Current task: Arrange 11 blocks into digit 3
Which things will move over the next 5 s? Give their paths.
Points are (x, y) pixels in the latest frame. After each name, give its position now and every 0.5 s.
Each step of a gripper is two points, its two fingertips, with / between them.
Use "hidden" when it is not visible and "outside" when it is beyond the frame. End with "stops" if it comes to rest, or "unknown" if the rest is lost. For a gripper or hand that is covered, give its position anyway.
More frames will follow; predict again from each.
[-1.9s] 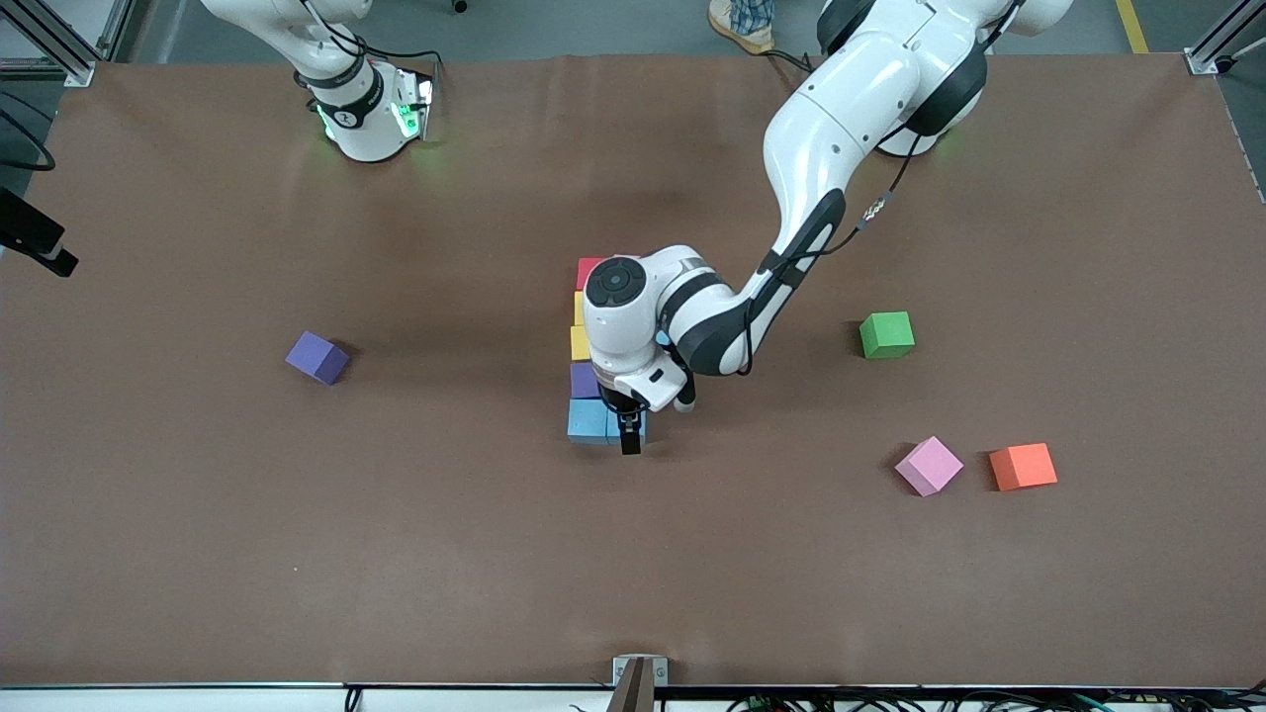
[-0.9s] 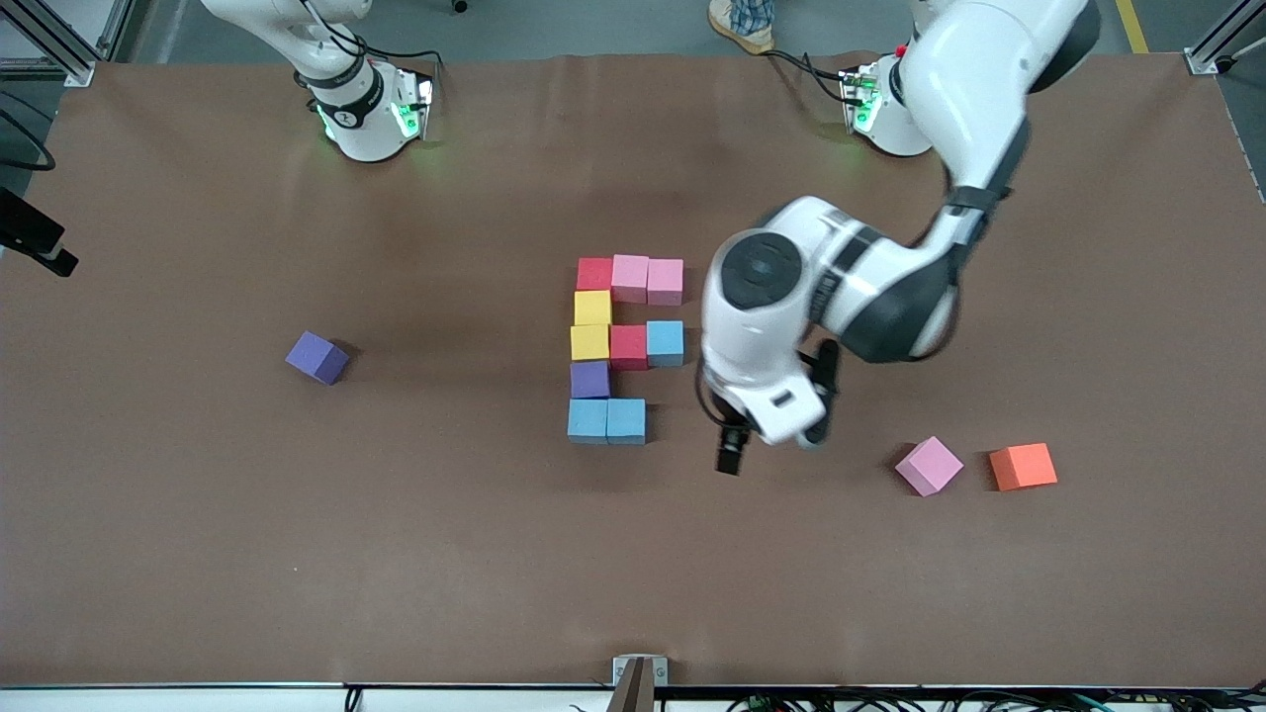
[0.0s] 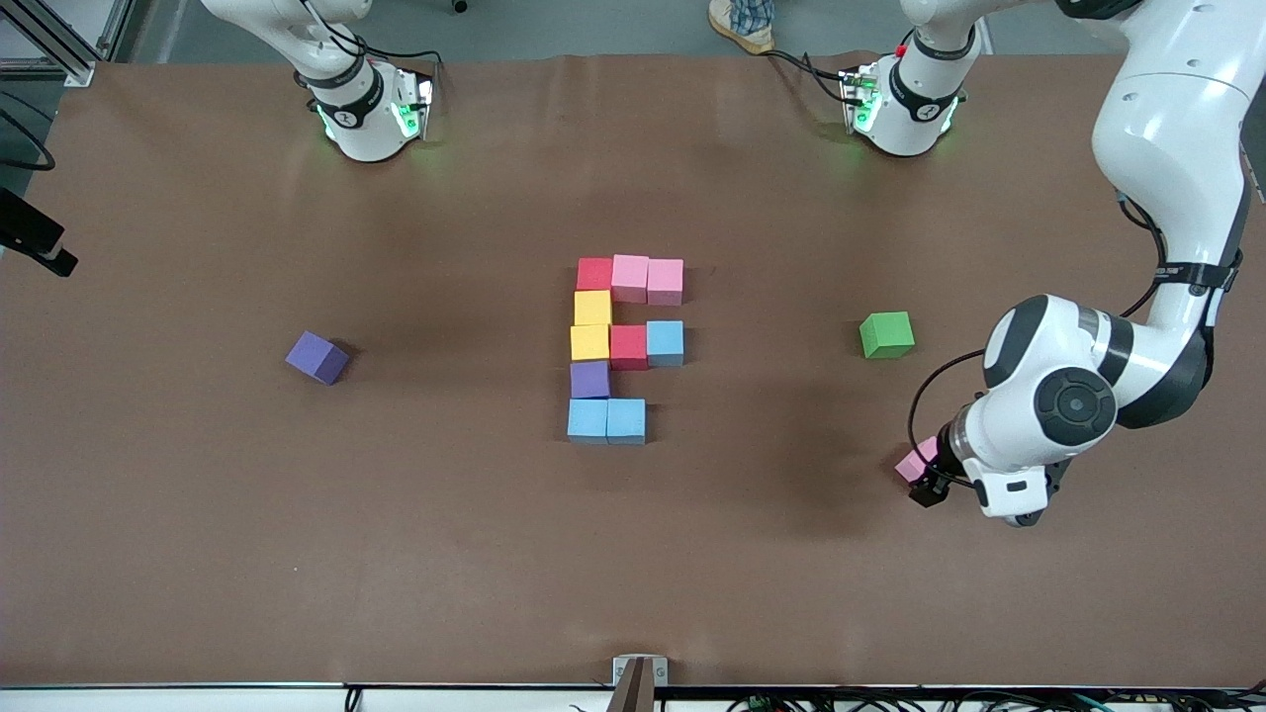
pink cube: (930, 467) (930, 467) (928, 467) (921, 468) (847, 466) (755, 446) (692, 417) (686, 417) (681, 429) stops
robot's left gripper: (919, 487)/(948, 438) (942, 482)/(974, 440) (926, 488)/(960, 450) (920, 492)/(942, 468) (854, 490)/(869, 464) (739, 463)/(745, 432) (699, 437)/(700, 405) (697, 435)/(695, 405) (691, 447)/(687, 418) stops

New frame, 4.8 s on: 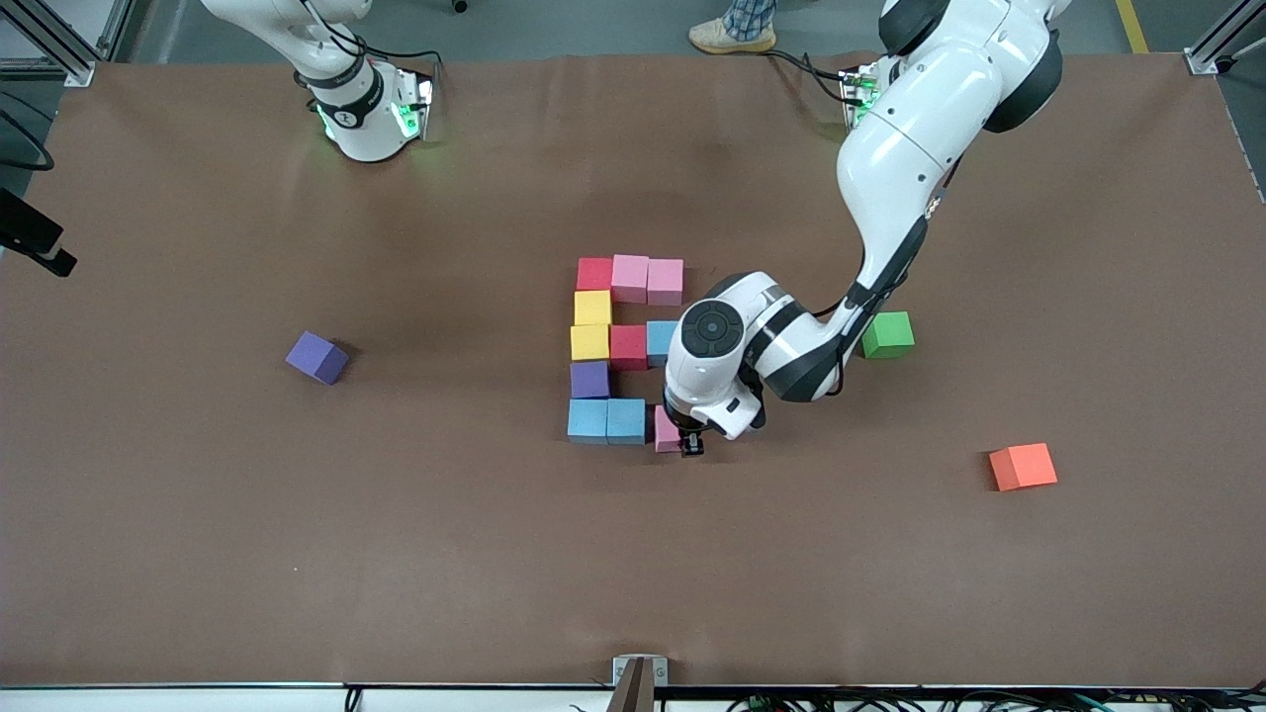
robot's left gripper: (685, 446)/(681, 416) (678, 442)/(675, 412) (678, 443)/(675, 413) (676, 443)/(673, 414) (673, 450)/(672, 405) (669, 461)/(667, 409) (695, 437)/(705, 378) (811, 411)/(853, 357) (928, 385)/(999, 353) (988, 350)/(1081, 333) (1052, 325)/(1146, 321)

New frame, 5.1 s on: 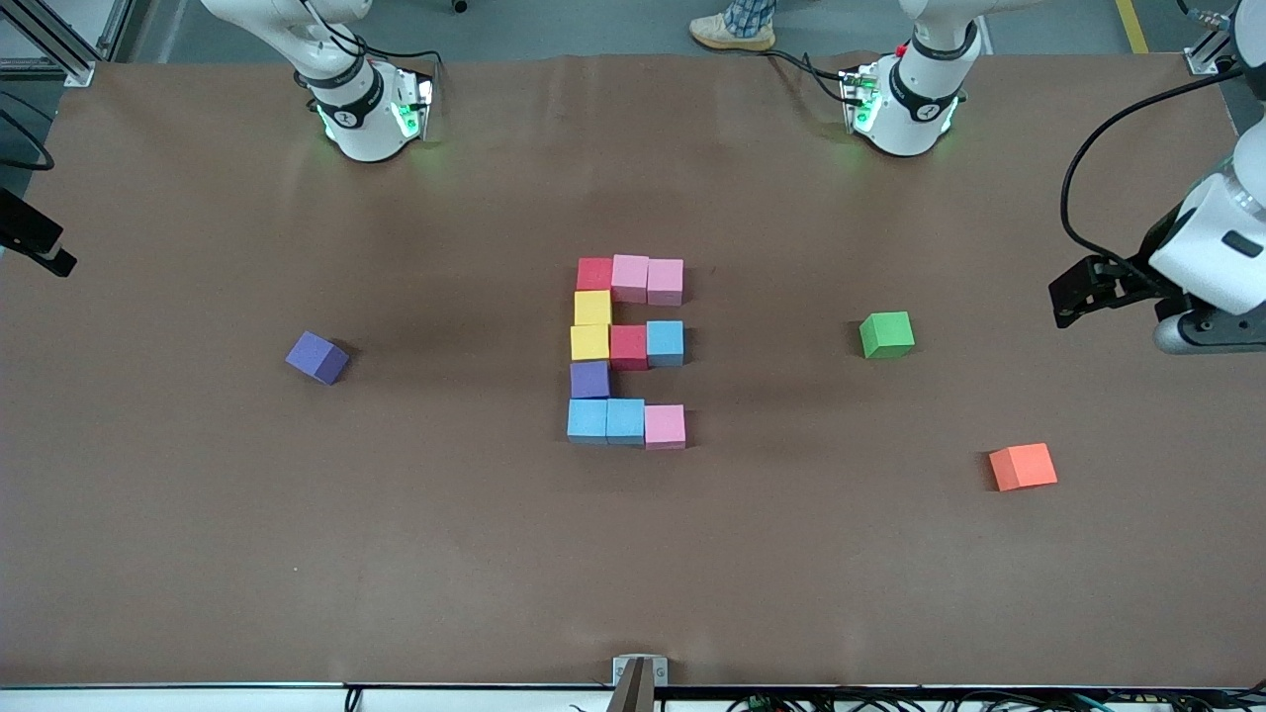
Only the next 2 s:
robot's left gripper: (1060, 321)/(1153, 317) (1100, 274)/(1198, 264) (1072, 247)/(1161, 238) (1034, 239)/(1119, 234) (1004, 229)/(1087, 228)

